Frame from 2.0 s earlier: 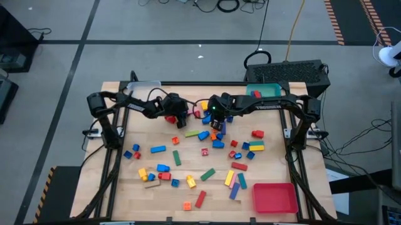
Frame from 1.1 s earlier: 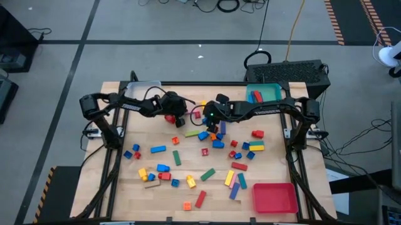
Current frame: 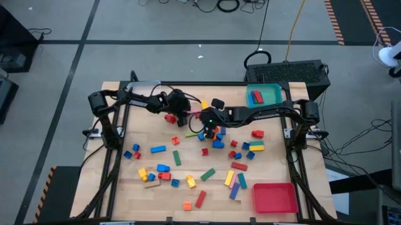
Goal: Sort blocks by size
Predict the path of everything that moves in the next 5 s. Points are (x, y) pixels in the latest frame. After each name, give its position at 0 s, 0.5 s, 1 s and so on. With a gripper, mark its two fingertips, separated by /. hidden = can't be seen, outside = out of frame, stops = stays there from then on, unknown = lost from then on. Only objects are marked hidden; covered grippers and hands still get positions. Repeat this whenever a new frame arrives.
pink long block: (192, 112) (192, 116) (194, 120) (196, 119) (199, 118) hidden hidden (259, 92) hidden (272, 97) hidden
robot's left gripper: (188, 111)/(189, 114) (187, 114)/(188, 117) (189, 118)/(190, 121) (192, 120)/(192, 123) (192, 120)/(193, 124) (192, 120)/(192, 127) (190, 127)/(190, 135) stops
robot's right gripper: (204, 119)/(205, 116) (200, 123)/(200, 119) (197, 124)/(196, 119) (196, 123)/(195, 116) (197, 120)/(197, 118) (224, 106)/(225, 105) (255, 97)/(257, 96) (263, 95)/(265, 95) (263, 96)/(265, 96) (259, 94)/(266, 93) (253, 93)/(259, 91)

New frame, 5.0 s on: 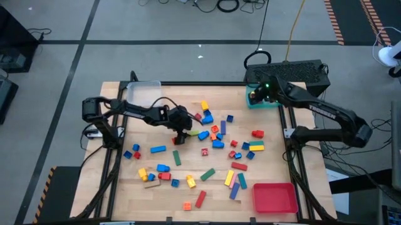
robot's left gripper: (191, 127)/(190, 136) (190, 131)/(190, 137) (190, 132)/(190, 135) (192, 128)/(192, 132) (197, 132)/(197, 136) (199, 133)/(199, 136) (199, 133)/(198, 136) (199, 132)/(199, 136) (200, 124)/(199, 131) (200, 123)/(199, 131) (199, 119)/(199, 128)
robot's right gripper: (253, 93)/(259, 91) (244, 100)/(249, 97) (229, 113)/(233, 108) (221, 125)/(223, 118) (209, 136)/(208, 129) (204, 136)/(203, 130) (201, 135)/(200, 131) (203, 131)/(202, 130) (217, 123)/(217, 121) (240, 103)/(241, 102) (259, 98)/(260, 97)

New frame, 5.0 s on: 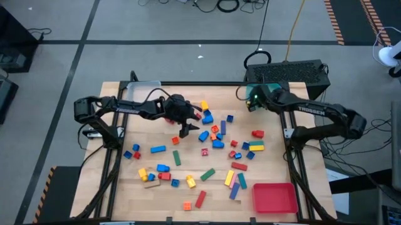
small orange brick: (215, 129) (215, 129) (215, 129) (215, 129) (215, 129) hidden (210, 131) (208, 131) (205, 130) (201, 131) (200, 132)
robot's left gripper: (199, 119)/(199, 128) (200, 115)/(201, 124) (207, 116)/(207, 125) (218, 120)/(217, 129) (220, 113)/(225, 120) (222, 120)/(228, 126) (217, 121)/(223, 127) (214, 118)/(217, 124) (213, 122)/(214, 126) (215, 126)/(216, 129) (220, 130)/(220, 133)
robot's right gripper: (259, 98)/(260, 97) (263, 94)/(265, 93) (261, 93)/(267, 92) (246, 93)/(250, 91) (242, 94)/(246, 92) (242, 95)/(247, 92) (242, 94)/(246, 92) (242, 94)/(246, 92) (239, 104)/(243, 100) (240, 122)/(242, 117) (232, 132)/(232, 126)

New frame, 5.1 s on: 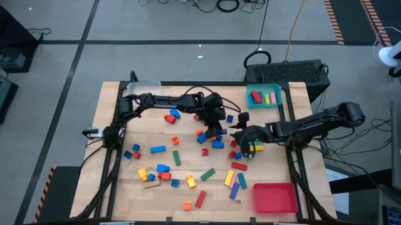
purple long block: (221, 132) (221, 132) (230, 121) (240, 110) (259, 96) hidden hidden hidden hidden (263, 96) (263, 96)
dark green long block: (177, 157) (177, 157) (177, 157) (177, 157) (177, 157) (177, 157) (177, 157) (177, 157) (172, 157) (168, 158) (168, 158)
robot's left gripper: (221, 130)/(221, 133) (222, 131)/(222, 134) (223, 128)/(223, 133) (215, 113)/(217, 124) (208, 118)/(210, 129) (207, 125)/(208, 137) (204, 133)/(205, 145) (203, 149)/(202, 162) (182, 144)/(184, 156) (169, 136)/(171, 149) (156, 140)/(158, 152)
robot's right gripper: (229, 134)/(229, 128) (224, 136)/(223, 130) (223, 133)/(223, 131) (245, 112)/(246, 110) (263, 102)/(264, 101) (262, 99)/(263, 99) (261, 96)/(266, 95) (255, 99)/(259, 97) (246, 108)/(249, 106) (241, 113)/(245, 111) (234, 114)/(237, 112)

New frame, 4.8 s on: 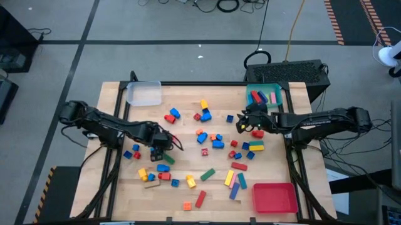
blue long block: (158, 149) hidden hidden (176, 145) (187, 143) (193, 142) (195, 142) hidden hidden hidden hidden
robot's left gripper: (159, 137)/(161, 149) (155, 143)/(157, 154) (157, 149)/(158, 151) (175, 144)/(175, 146) (186, 143)/(186, 146) (191, 143)/(191, 146) (191, 144)/(191, 146) (190, 139)/(190, 148) (185, 134)/(186, 143) (182, 129)/(184, 138) (180, 129)/(182, 138)
robot's right gripper: (237, 114)/(241, 112) (232, 116)/(236, 113) (230, 118)/(233, 115) (214, 134)/(215, 130) (198, 141)/(199, 134) (193, 146)/(194, 138) (194, 144)/(194, 142) (203, 135)/(203, 134) (244, 107)/(245, 106) (265, 94)/(266, 93) (266, 95)/(272, 92)

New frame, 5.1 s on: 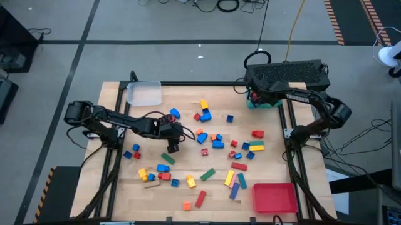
robot's left gripper: (178, 129)/(180, 138) (190, 137)/(190, 146) (213, 136)/(212, 145) (228, 135)/(226, 145) (225, 136)/(224, 146) stops
robot's right gripper: (265, 95)/(273, 91) (259, 91)/(268, 87) (247, 115)/(254, 108) (261, 139)/(265, 131) (261, 154)/(263, 147) (257, 152)/(257, 144) (250, 148)/(250, 142) (244, 142)/(245, 135) (244, 141)/(244, 134) stops

